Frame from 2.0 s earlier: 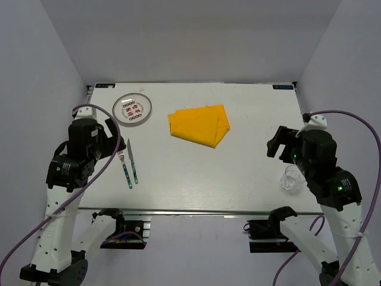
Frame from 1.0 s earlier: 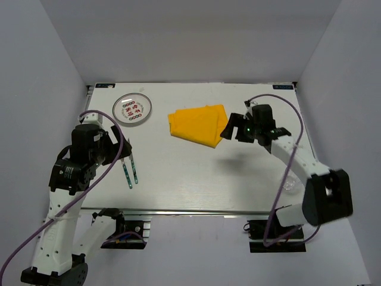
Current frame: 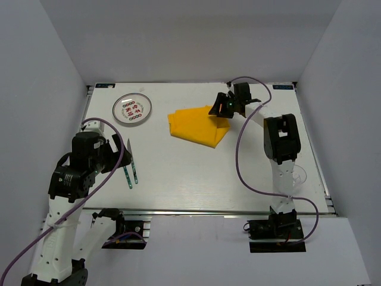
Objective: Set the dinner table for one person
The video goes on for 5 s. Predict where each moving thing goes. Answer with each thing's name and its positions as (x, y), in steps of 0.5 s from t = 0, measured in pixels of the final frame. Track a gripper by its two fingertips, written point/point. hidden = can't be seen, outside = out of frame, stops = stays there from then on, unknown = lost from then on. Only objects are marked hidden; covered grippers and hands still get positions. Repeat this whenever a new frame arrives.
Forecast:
yellow Pikachu placemat: (199, 125) (199, 125) (198, 125) (199, 143) (193, 157) (193, 156) (199, 150) stops
robot's left gripper: (109, 161)/(130, 154) (109, 161)/(130, 154) (109, 161)/(130, 155) (113, 161)/(133, 155) (119, 159)/(138, 153) (144, 166)/(160, 157) (143, 160)/(158, 155) stops
robot's right gripper: (210, 113)/(218, 115) (211, 115)/(220, 118) (211, 115)/(211, 115) (201, 144)/(201, 144) (190, 174)/(193, 166) (205, 154)/(222, 154) (217, 123)/(233, 122) (184, 134)/(199, 129) (185, 144)/(199, 139) (193, 144)/(193, 144) (203, 144)/(203, 144)

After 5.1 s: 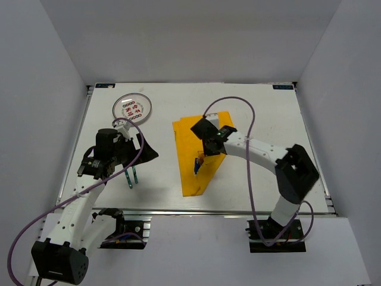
yellow Pikachu placemat: (201, 150) (209, 155) (211, 155) (211, 155) (211, 155) (211, 155) (211, 155) (211, 155) (212, 155) (214, 154) (221, 154)
robot's left gripper: (142, 158)/(158, 154) (142, 159)/(158, 154) (141, 158)/(157, 154) (141, 158)/(157, 153) (141, 158)/(157, 153) (141, 158)/(156, 153) (139, 157)/(155, 153) (139, 158)/(154, 153) (148, 157)/(163, 151) (176, 145)/(188, 138) (193, 155)/(204, 146)
robot's right gripper: (212, 151)/(212, 151) (228, 165)/(247, 164) (190, 171)/(204, 166) (186, 175)/(195, 170) (186, 174)/(194, 170) (187, 174)/(190, 173) (188, 173)/(188, 173) (190, 168)/(190, 168) (213, 153)/(213, 153) (248, 137)/(248, 137) (264, 135)/(264, 135)

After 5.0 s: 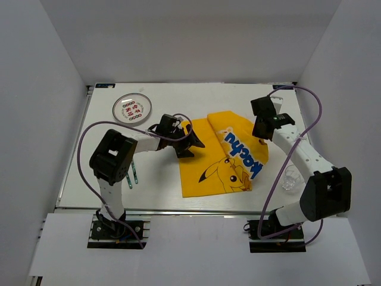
yellow Pikachu placemat: (221, 154) (221, 153) (210, 151) (209, 152) (209, 153) (212, 141) (212, 127) stops
robot's left gripper: (193, 155)/(204, 146) (185, 151)/(197, 141) (159, 151)/(172, 142) (161, 141)/(176, 134) (147, 163)/(163, 156) (160, 150)/(175, 146) (160, 132)/(175, 128) (153, 130)/(167, 125) (150, 131)/(166, 126) (127, 109)/(143, 99) (110, 129)/(121, 116)
robot's right gripper: (263, 134)/(263, 134) (274, 138)/(274, 138) (271, 147)/(271, 147) (255, 139)/(273, 144) (229, 164)/(247, 164) (227, 155)/(244, 157) (228, 136)/(245, 139) (229, 135)/(246, 137) (230, 133)/(247, 134) (237, 117)/(255, 120) (225, 137)/(238, 136)

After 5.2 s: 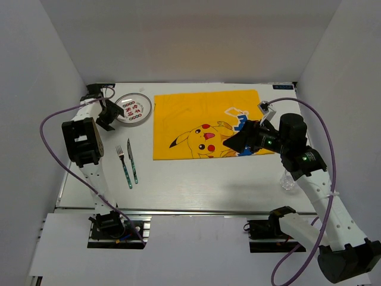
white plate with red characters: (132, 108) (135, 107) (150, 99) (179, 104) (210, 118) (211, 121) stops
clear drinking glass: (293, 178) (293, 178) (293, 178) (293, 178) (293, 178) (293, 178) (293, 178) (293, 178) (291, 177) (287, 172) (281, 150)
robot's left gripper: (114, 129)/(122, 117) (121, 117)/(121, 117) (123, 108)/(123, 108) (173, 109)/(173, 109) (193, 120)/(193, 120) (190, 124)/(197, 117) (166, 119)/(181, 111) (152, 143)/(170, 139) (154, 146)/(171, 144) (156, 145)/(172, 142) (146, 146)/(164, 142)
robot's right gripper: (224, 141)/(235, 139) (225, 145)/(236, 142) (232, 144)/(246, 142) (246, 141)/(264, 142) (251, 146)/(270, 147) (253, 147)/(272, 148) (279, 149)/(299, 160) (275, 161)/(294, 173) (275, 160)/(292, 172) (283, 166)/(283, 166) (283, 138)/(283, 138)

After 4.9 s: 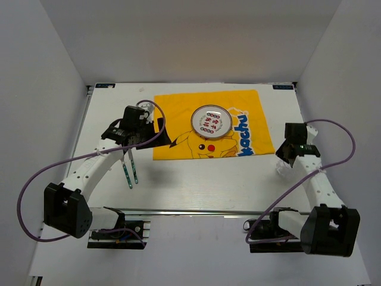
clear drinking glass: (288, 163) (264, 119) (253, 99) (246, 91) stops
knife with teal handle: (132, 161) (132, 161) (132, 161) (132, 161) (132, 161) (132, 161) (132, 161) (132, 161) (133, 161) (138, 158) (154, 139)
robot's left gripper: (153, 145)/(170, 142) (137, 147)/(156, 143) (137, 151)/(156, 148) (139, 151)/(158, 148) (140, 152)/(158, 149) (135, 152)/(154, 148) (126, 161)/(143, 154) (130, 164)/(144, 158) (132, 169)/(143, 164) (141, 166)/(141, 166) (150, 145)/(151, 145)
robot's right gripper: (284, 156)/(284, 156) (259, 95)/(260, 95) (247, 94)/(248, 94) (243, 87)/(243, 87) (238, 90)/(242, 90) (234, 75)/(250, 76) (228, 84)/(248, 84) (226, 96)/(245, 96) (227, 97)/(246, 96) (232, 96)/(251, 94) (243, 102)/(262, 99)

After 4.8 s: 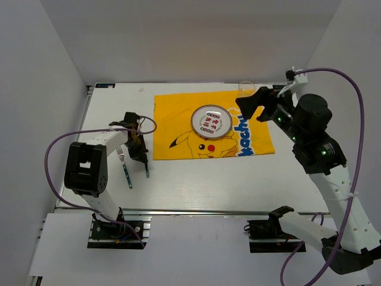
knife with teal handle: (144, 155) (166, 119) (226, 120) (252, 128) (253, 129) (251, 130) stops
robot's left gripper: (146, 161)/(146, 161) (169, 127)/(170, 127) (226, 129)/(227, 129) (254, 135)/(255, 135) (255, 137)/(255, 137) (253, 138)/(254, 138) (253, 138)/(253, 138) (250, 140)/(255, 138) (250, 139)/(256, 136) (243, 137)/(255, 134) (169, 125)/(186, 115)
robot's right gripper: (238, 98)/(257, 96) (247, 107)/(267, 104) (256, 111)/(276, 109) (270, 115)/(292, 116) (274, 122)/(297, 122) (272, 125)/(295, 125) (272, 127)/(295, 126) (271, 128)/(294, 127) (270, 129)/(293, 128) (271, 129)/(294, 128) (258, 132)/(279, 130)

